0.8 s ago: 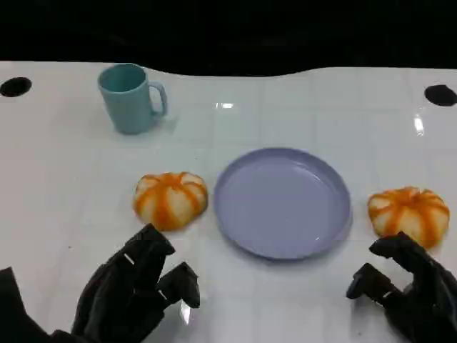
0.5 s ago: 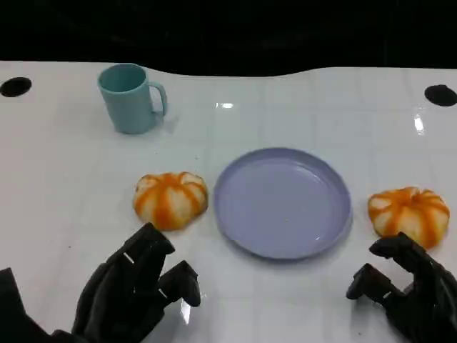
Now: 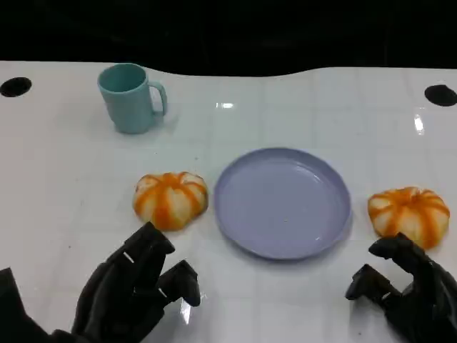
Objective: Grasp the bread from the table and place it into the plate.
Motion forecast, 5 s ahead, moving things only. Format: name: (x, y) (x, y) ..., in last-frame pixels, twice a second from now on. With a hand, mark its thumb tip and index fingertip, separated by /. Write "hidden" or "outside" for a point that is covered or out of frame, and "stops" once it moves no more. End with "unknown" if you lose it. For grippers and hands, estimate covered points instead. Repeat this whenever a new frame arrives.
orange-striped round bread: (171, 201) (171, 201) (171, 201) (171, 201) (171, 201) (171, 200) (172, 200) (172, 199) (184, 188) (215, 163) (246, 139)
left robot hand: (196, 304)/(174, 250) (197, 269)/(190, 221) (189, 249)/(195, 192) (173, 239)/(192, 164) (167, 232)/(191, 151) (172, 229)/(194, 161) (178, 226)/(197, 171) (182, 222)/(197, 176) (196, 209)/(208, 167) (227, 183)/(236, 143) (257, 157)/(265, 119)
right robot hand: (348, 298)/(370, 250) (346, 296)/(368, 249) (344, 296)/(364, 248) (340, 296)/(360, 248) (339, 296)/(358, 248) (339, 298)/(358, 249) stops

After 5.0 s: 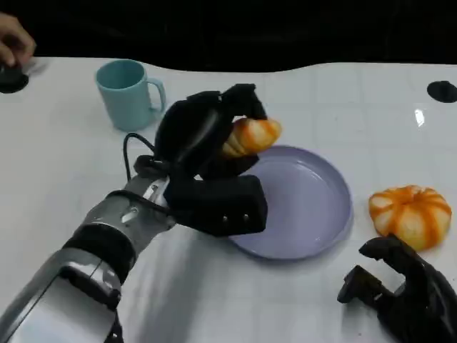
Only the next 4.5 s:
orange-striped round bread: (246, 139) (273, 162) (292, 184) (280, 202) (272, 219) stops
left robot hand: (257, 157)/(265, 119) (276, 182)/(295, 146) (289, 203)/(316, 166) (280, 206)/(305, 157) (278, 186)/(301, 129) (267, 165)/(275, 107) (232, 197)/(216, 143) (200, 272)/(181, 216) (192, 299)/(171, 244) (193, 304)/(171, 249)

